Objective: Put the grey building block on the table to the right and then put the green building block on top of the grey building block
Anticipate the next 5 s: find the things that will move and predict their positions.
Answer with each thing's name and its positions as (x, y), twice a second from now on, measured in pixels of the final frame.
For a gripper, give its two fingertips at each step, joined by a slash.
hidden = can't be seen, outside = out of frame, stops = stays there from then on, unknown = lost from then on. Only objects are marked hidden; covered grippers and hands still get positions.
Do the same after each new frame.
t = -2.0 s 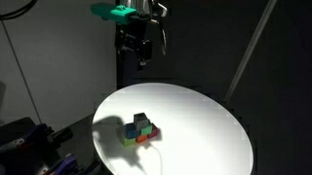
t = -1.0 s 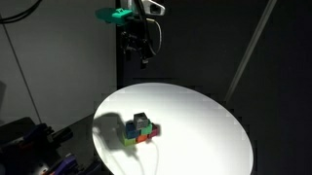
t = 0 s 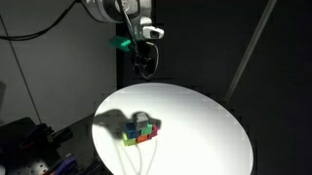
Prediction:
grey building block: (141, 121) (141, 121) (141, 121) (141, 121) (141, 121) (141, 121) (141, 121) (141, 121) (141, 121) (142, 117) (145, 115)
gripper: (148, 82)/(138, 76) (150, 91)/(140, 84) (147, 103)/(139, 95) (146, 113)/(139, 103) (144, 116)/(137, 106) (143, 120)/(136, 109) (144, 121)/(137, 111) (147, 122)/(139, 112) (145, 123)/(141, 117) (147, 119)/(142, 114) (150, 114)/(144, 109)

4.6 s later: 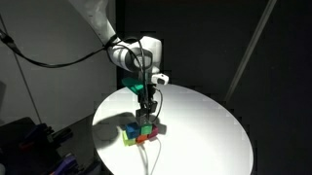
grey building block: (143, 117) (145, 115) (147, 115) (147, 122) (147, 133) (146, 142) (149, 145) (151, 149) (153, 150) stops
gripper: (148, 118)/(143, 113) (150, 114)/(145, 108) (153, 116)/(147, 110) (154, 123)/(146, 117) (154, 133)/(145, 127) (152, 145)/(143, 138) (156, 150)/(147, 143) (159, 151)/(150, 144) stops

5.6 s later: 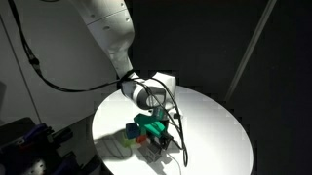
gripper: (161, 153)/(153, 147) (159, 156)/(151, 149) (161, 157)/(148, 146) (162, 150)/(148, 139) (161, 142)/(147, 132) (156, 132)/(145, 123) (153, 129)/(144, 119) (152, 130)/(145, 119) (154, 128)/(147, 117) (153, 125)/(146, 114) (148, 125)/(143, 114)

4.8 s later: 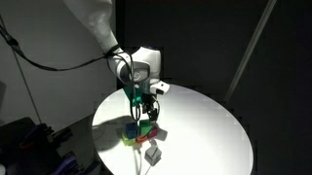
green building block: (145, 127) (145, 127) (145, 127) (145, 127) (145, 127) (145, 127) (145, 127) (145, 127) (146, 127) (147, 127) (149, 122)
gripper: (151, 125)/(145, 114) (147, 125)/(141, 114) (148, 126)/(142, 115) (149, 127)/(144, 116) (149, 128)/(144, 117) (148, 129)/(143, 118) (148, 130)/(143, 119) (147, 130)/(143, 123) (147, 129)/(144, 124) (148, 130)/(145, 124) (150, 124)/(147, 119)

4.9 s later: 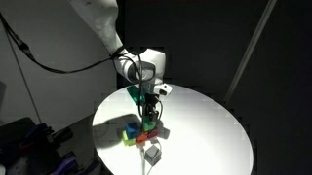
green building block: (149, 123) (150, 118) (152, 122) (154, 127) (154, 134) (155, 141) (156, 146) (156, 150) stops
gripper: (150, 125)/(146, 120) (151, 120)/(148, 114) (154, 124)/(149, 118) (158, 130)/(151, 123) (159, 136)/(150, 130) (159, 142)/(150, 137) (161, 149)/(153, 143) (161, 152)/(152, 145) stops

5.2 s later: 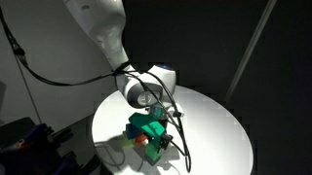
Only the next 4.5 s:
gripper: (159, 152)/(150, 146) (162, 153)/(148, 143) (162, 152)/(146, 141) (161, 144)/(145, 134) (152, 137)/(136, 127) (141, 127)/(124, 119) (132, 118)/(118, 109) (127, 110)/(115, 101) (126, 97)/(113, 88) (120, 85)/(107, 76)

